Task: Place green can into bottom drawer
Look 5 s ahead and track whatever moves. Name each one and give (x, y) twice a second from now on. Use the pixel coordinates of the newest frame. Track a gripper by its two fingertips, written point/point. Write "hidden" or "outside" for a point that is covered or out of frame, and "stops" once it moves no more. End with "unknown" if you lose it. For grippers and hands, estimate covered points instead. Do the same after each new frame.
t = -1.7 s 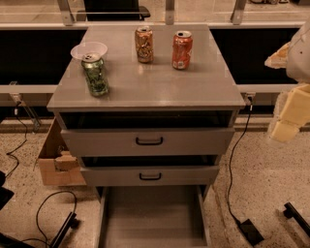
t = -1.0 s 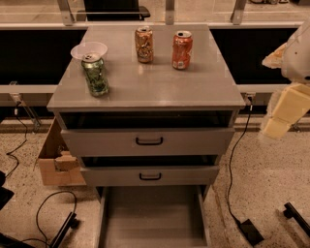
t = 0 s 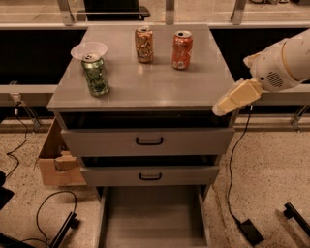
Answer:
green can: (95, 75) (95, 75) (95, 75) (95, 75) (95, 75) (95, 75) (95, 75) (95, 75) (93, 76) (95, 78) (95, 86)
robot gripper: (216, 111)/(244, 61) (190, 92)/(221, 44) (172, 85)/(202, 38) (159, 84)/(186, 38) (146, 82)/(170, 37) (122, 87)/(143, 47) (106, 90)/(125, 51) (91, 88)/(107, 53) (77, 78)/(93, 56) (78, 78)/(91, 58) (75, 88)/(90, 64)

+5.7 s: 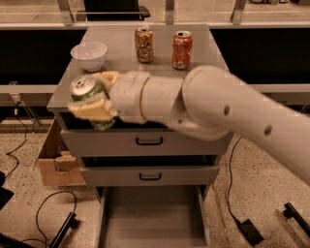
green can: (94, 103) (114, 144) (172, 173) (179, 176) (174, 180) (162, 185) (155, 189) (151, 191) (145, 195) (137, 201) (130, 206)
robot gripper: (69, 107)/(89, 77) (92, 149)/(110, 120) (156, 176)/(170, 153) (163, 178)/(177, 157) (159, 182)/(171, 162) (150, 188)/(160, 169) (144, 193)/(153, 174) (141, 196)/(148, 177) (135, 201)/(141, 182) (129, 208)/(134, 189) (122, 214)/(126, 196)

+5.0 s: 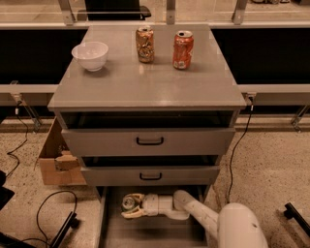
green can: (130, 206) (133, 214) (134, 217) (133, 216) (133, 218) (132, 221) stops
robot gripper: (122, 214)/(126, 196) (125, 220)/(129, 204) (125, 223)/(130, 207) (125, 223)/(130, 207) (126, 229)/(132, 202) (127, 236)/(135, 197) (132, 234)/(141, 196) (139, 232)/(149, 196) (142, 230)/(154, 195) (143, 227)/(157, 195) (144, 230)/(160, 197)

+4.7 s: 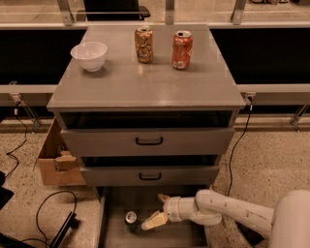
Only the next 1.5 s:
robot gripper: (143, 227)/(158, 195) (148, 232)/(165, 198) (159, 240)/(180, 201) (162, 246)/(186, 217)

